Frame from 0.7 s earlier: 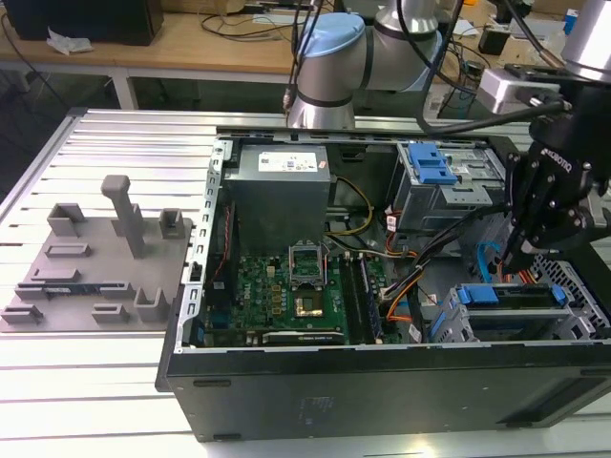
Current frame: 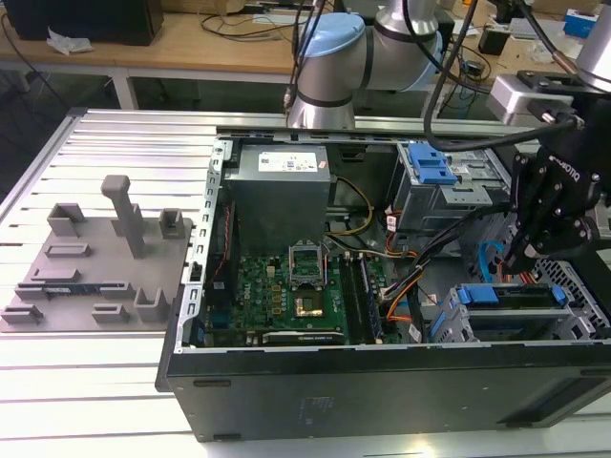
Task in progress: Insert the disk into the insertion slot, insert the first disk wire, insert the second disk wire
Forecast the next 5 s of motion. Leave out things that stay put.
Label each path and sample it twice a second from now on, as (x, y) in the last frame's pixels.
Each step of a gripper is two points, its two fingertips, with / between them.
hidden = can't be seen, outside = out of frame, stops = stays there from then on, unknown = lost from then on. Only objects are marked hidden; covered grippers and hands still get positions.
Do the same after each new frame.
gripper: (520, 259)/(523, 263) (522, 260)/(525, 264) (521, 263)/(524, 267) (521, 267)/(524, 272) (522, 268)/(525, 272) (523, 268)/(526, 273) (525, 269)/(528, 274) (525, 271)/(528, 275) stops

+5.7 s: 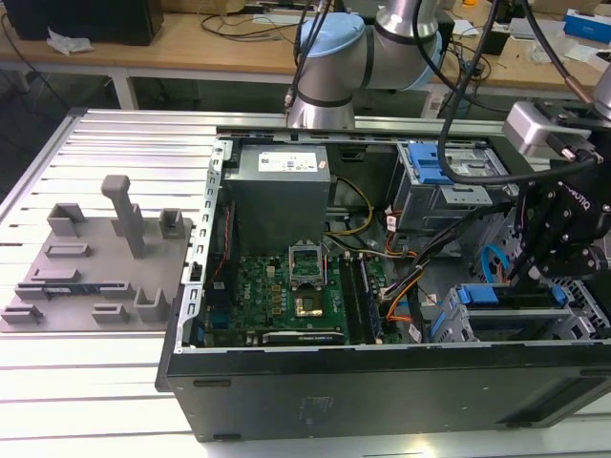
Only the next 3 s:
gripper: (523, 277)/(526, 282) (523, 279)/(526, 284) (522, 280)/(525, 286) (522, 277)/(528, 287) (530, 266)/(536, 277) (542, 251)/(549, 261) (550, 250)/(550, 250)

